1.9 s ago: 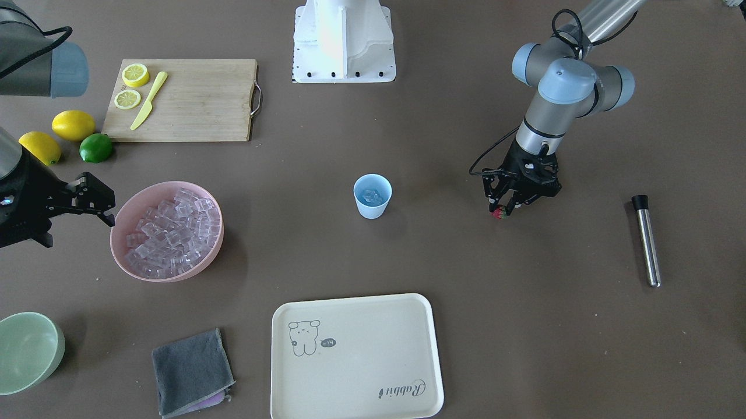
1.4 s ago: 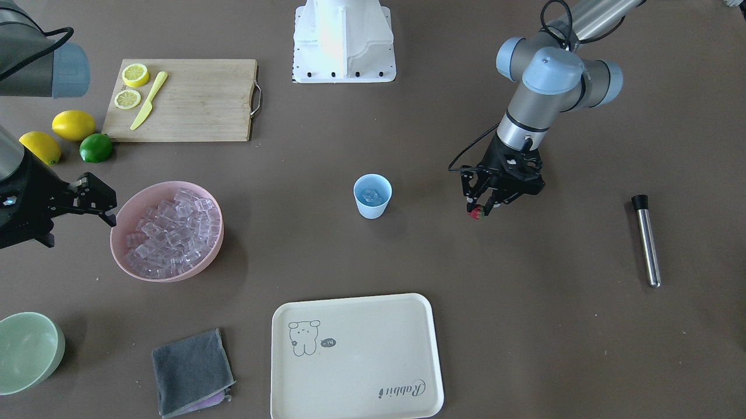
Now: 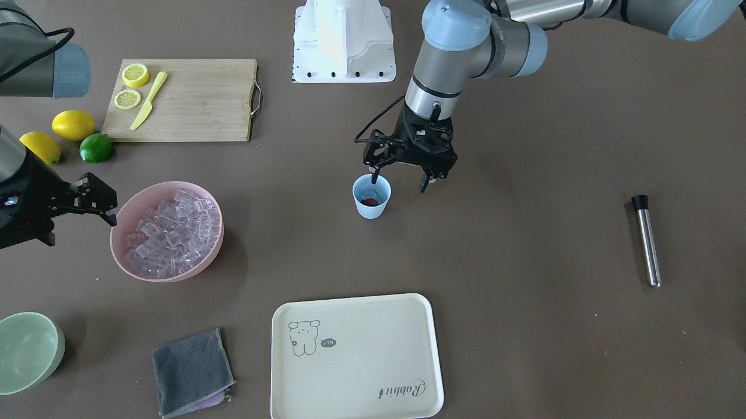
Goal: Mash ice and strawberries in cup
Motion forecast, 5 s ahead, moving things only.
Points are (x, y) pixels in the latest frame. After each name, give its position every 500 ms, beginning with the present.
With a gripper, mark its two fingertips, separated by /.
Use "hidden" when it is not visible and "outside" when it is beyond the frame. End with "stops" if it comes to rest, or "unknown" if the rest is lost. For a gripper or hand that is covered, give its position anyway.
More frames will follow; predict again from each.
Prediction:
steel muddler with black tip: (647, 240) (647, 240) (647, 240) (647, 240) (647, 240) (647, 240) (647, 240) (648, 242) (648, 244) (581, 269) (505, 272)
robot's left gripper: (422, 191)/(378, 183) (603, 241)/(554, 235) (695, 248)/(650, 247) (711, 262)/(668, 263) (701, 263)/(658, 264) (691, 261)/(649, 261) (679, 252)/(639, 250) (659, 252)/(632, 250) (652, 256)/(640, 254) (627, 296)/(613, 295) (495, 275)/(481, 274)
robot's right gripper: (114, 223)/(57, 241) (114, 221)/(57, 239) (115, 217)/(60, 236) (28, 213)/outside outside outside outside outside outside outside outside

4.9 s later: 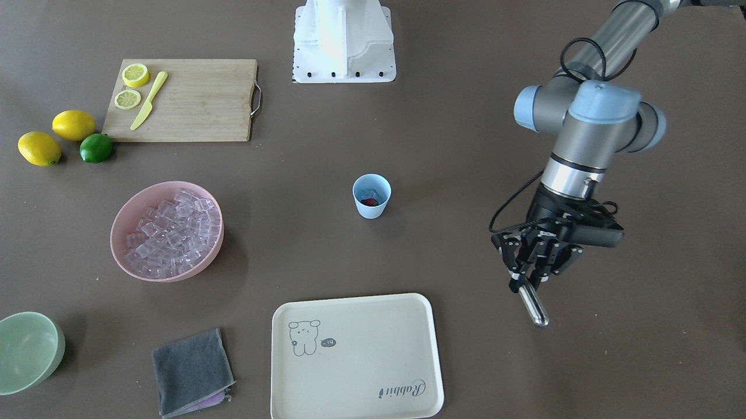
steel muddler with black tip: (525, 290) (451, 220) (400, 182) (386, 196) (378, 202) (377, 201) (377, 200) (376, 199) (386, 203) (454, 234) (522, 254)
robot's left gripper: (536, 293)/(522, 292) (438, 215)/(423, 213) (409, 192)/(392, 191) (399, 218)/(384, 217) (384, 208)/(370, 207) (384, 205)/(370, 204) (385, 197)/(370, 195) (385, 208)/(370, 207) (383, 206)/(368, 205) (406, 218)/(390, 216) (562, 266)/(545, 264)

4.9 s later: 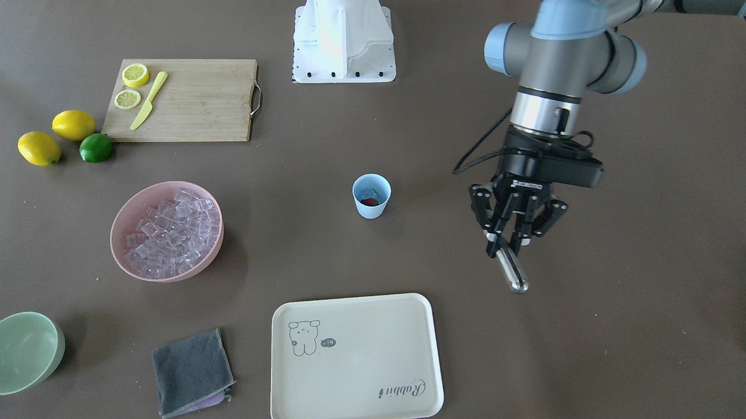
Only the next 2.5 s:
steel muddler with black tip: (505, 257) (571, 244) (637, 231) (682, 222) (678, 226) (674, 230)
robot's left gripper: (509, 257)/(493, 255) (687, 254)/(671, 253) (709, 238)/(695, 237) (685, 233)/(671, 232) (719, 240)/(677, 238) outside

